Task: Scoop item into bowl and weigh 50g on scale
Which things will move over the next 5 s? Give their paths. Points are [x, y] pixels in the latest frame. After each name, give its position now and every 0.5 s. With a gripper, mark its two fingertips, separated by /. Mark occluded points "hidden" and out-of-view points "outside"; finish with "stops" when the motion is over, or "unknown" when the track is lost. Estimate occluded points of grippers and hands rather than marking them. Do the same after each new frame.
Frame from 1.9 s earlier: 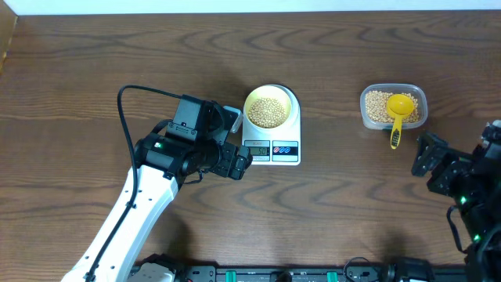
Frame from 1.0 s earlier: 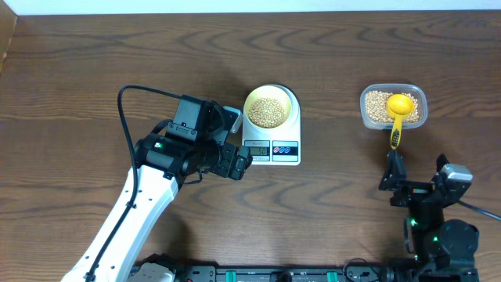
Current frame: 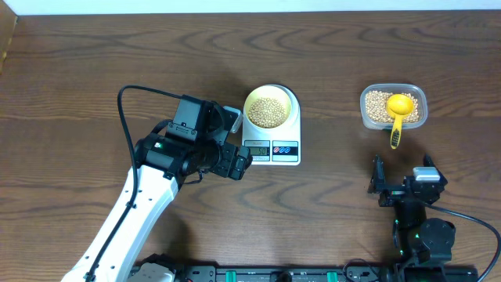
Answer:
robot's left gripper: [220, 147]/[250, 160] [220, 147]/[250, 160] [220, 147]/[250, 160] [220, 147]/[250, 160] [220, 147]/[250, 160] [220, 147]/[250, 160] [220, 147]/[250, 160] [220, 147]/[250, 160] [220, 147]/[250, 160] [220, 147]/[250, 160] [209, 132]/[242, 145]

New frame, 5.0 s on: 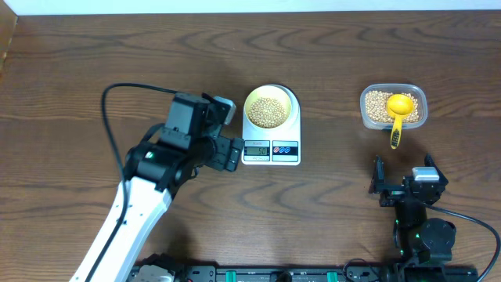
robot's left gripper: [209, 132]/[242, 145] [168, 115]/[207, 122] [141, 129]/[182, 132] [129, 143]/[170, 143] [130, 146]/[171, 146] [130, 150]/[170, 149] [127, 152]/[167, 150] [135, 159]/[172, 157] [138, 159]/[176, 159] stops

